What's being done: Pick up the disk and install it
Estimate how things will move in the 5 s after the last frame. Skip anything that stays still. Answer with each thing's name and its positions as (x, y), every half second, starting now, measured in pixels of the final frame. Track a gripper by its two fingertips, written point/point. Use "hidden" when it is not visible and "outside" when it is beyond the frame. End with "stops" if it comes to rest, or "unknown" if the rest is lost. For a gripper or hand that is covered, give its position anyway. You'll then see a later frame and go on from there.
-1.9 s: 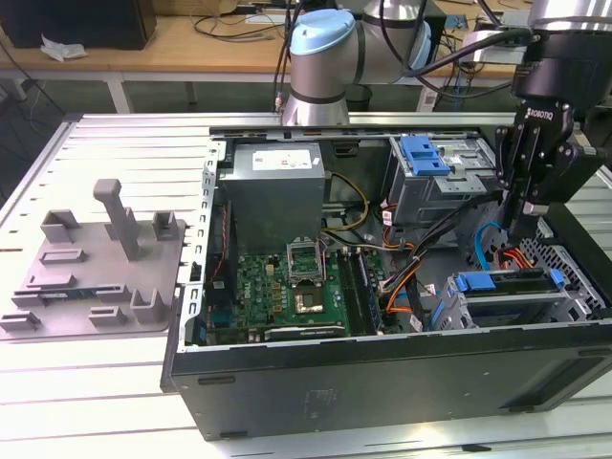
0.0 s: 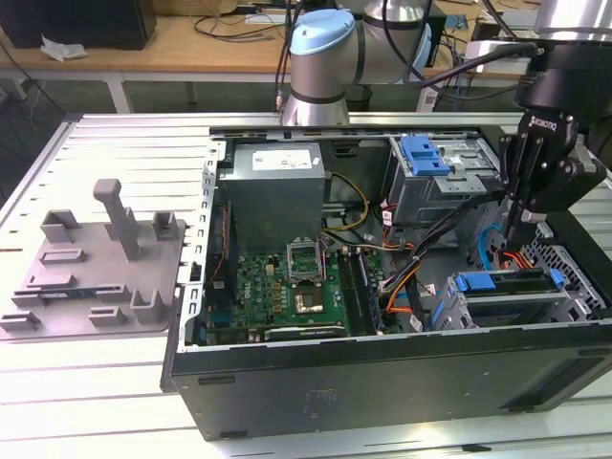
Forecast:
gripper: (512, 240)/(515, 243) (517, 237)/(520, 240) (523, 238)/(526, 241) (519, 242)/(522, 245) (515, 240)/(517, 244) (512, 240)/(514, 244) (514, 243)/(516, 247) (516, 245)/(518, 250) (515, 248)/(517, 253) stops

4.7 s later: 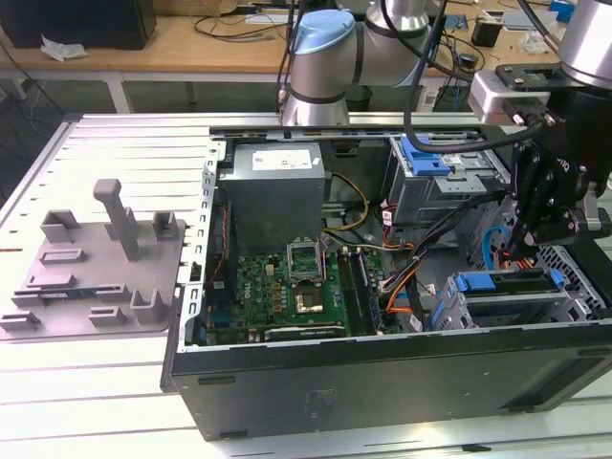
gripper: (516, 249)/(518, 254) (516, 252)/(518, 257) (516, 256)/(518, 261) (516, 258)/(519, 262) (517, 258)/(519, 262) (517, 259)/(519, 264) stops

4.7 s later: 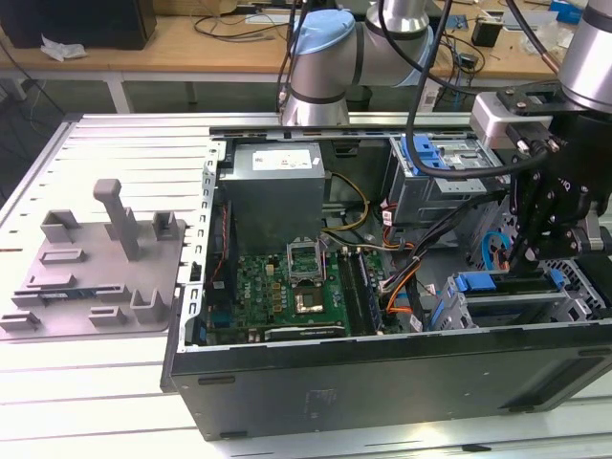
gripper: (516, 262)/(519, 267) (516, 263)/(518, 267) (515, 264)/(517, 268) (514, 265)/(517, 269) (513, 265)/(516, 270) (513, 266)/(515, 271) (512, 267)/(514, 271) (511, 268)/(514, 272) (511, 269)/(513, 273) (511, 264)/(516, 274) (523, 242)/(532, 257)

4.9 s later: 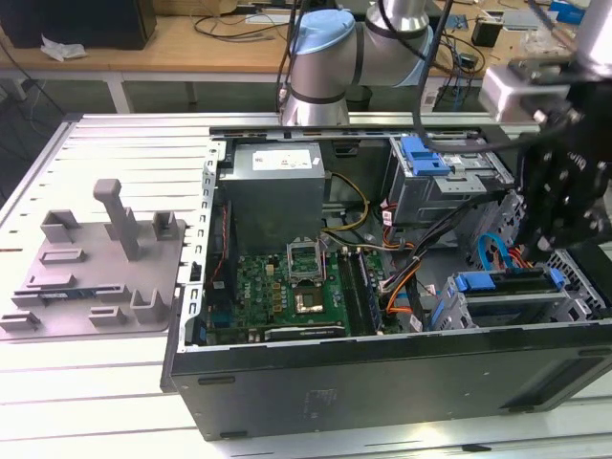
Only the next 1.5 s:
gripper: (521, 246)/(529, 260) (528, 236)/(537, 251) (529, 238)/(535, 248) (532, 243)/(532, 243)

